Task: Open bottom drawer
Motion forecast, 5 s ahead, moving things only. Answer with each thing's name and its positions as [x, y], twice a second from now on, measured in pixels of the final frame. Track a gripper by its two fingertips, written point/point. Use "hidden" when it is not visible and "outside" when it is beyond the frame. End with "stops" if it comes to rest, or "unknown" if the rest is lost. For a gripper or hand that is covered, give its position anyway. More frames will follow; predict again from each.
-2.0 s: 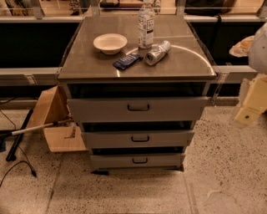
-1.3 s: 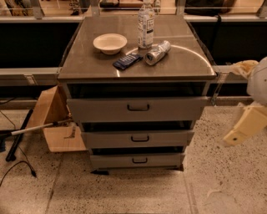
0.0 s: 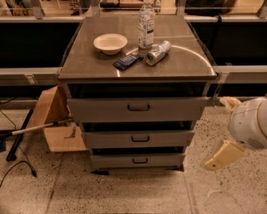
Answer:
robot gripper with tan fingers: [220, 100]/[204, 167] [216, 112]/[200, 176] [213, 125]/[196, 184] [209, 135]/[191, 192] [205, 145]/[188, 199] [201, 151]/[184, 203] [199, 152]/[184, 205] [193, 156]/[180, 206] [187, 160]/[176, 209] [180, 164]/[171, 212] [178, 166]/[168, 212]

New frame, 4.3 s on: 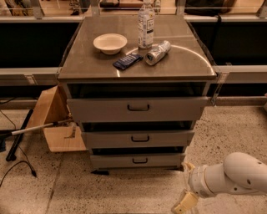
robot gripper with tan fingers: [182, 163]/[173, 212] [178, 166]/[168, 212] [176, 166]/[166, 212] [173, 165]/[163, 208] [169, 163]/[159, 203] [164, 161]/[155, 198] [162, 160]/[154, 196] [161, 159]/[151, 194] [159, 157]/[149, 191] [158, 155]/[147, 189] [158, 156]/[146, 189]

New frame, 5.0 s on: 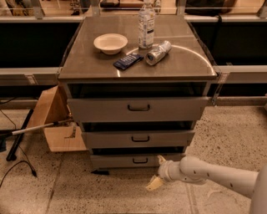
robot gripper with tan fingers: [158, 156]/[146, 189] [157, 157]/[144, 188] [155, 154]/[142, 184] [153, 147]/[141, 174] [152, 148]/[139, 175] [151, 148]/[139, 176] [150, 149]/[138, 177] [152, 149]/[140, 176] [154, 150]/[143, 176] [154, 151]/[143, 174] [151, 154]/[145, 167]

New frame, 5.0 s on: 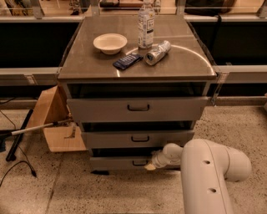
gray drawer with black handle: [138, 160] [137, 162] [137, 163] [138, 164] [138, 166] [137, 166] stops
robot gripper with tan fingers: [151, 154]/[145, 167] [149, 158]/[145, 170] [149, 161]/[145, 170] [149, 163]/[145, 170] [149, 166]/[146, 172] [148, 166]/[145, 173] [148, 166]/[146, 173] [148, 167]/[146, 174] [148, 170]/[147, 176] [149, 171]/[147, 178] [149, 172]/[147, 178]

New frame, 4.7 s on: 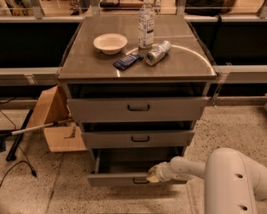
gray drawer with black handle: [138, 168] [138, 168] [138, 169] [138, 170] [138, 171] [138, 172] [138, 173] [138, 176] stops
robot gripper with tan fingers: [149, 171]/[147, 178] [149, 172]/[147, 179] [149, 174]/[147, 181] [150, 177]/[148, 184] [150, 179]/[148, 186] [150, 181]/[149, 188] [151, 182]/[149, 190] [151, 187]/[149, 195] [151, 189]/[150, 197] stops

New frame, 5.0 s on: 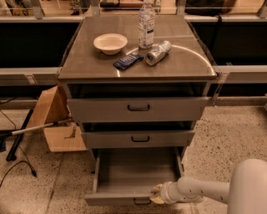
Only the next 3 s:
gray drawer with black handle: [138, 178] [138, 178] [138, 179] [138, 181] stops
robot gripper with tan fingers: [151, 191]/[150, 199] [152, 191]/[150, 201] [152, 193]/[151, 204] [153, 197]/[151, 207] [153, 201]/[152, 210] [154, 196]/[153, 211] [159, 180]/[155, 212]

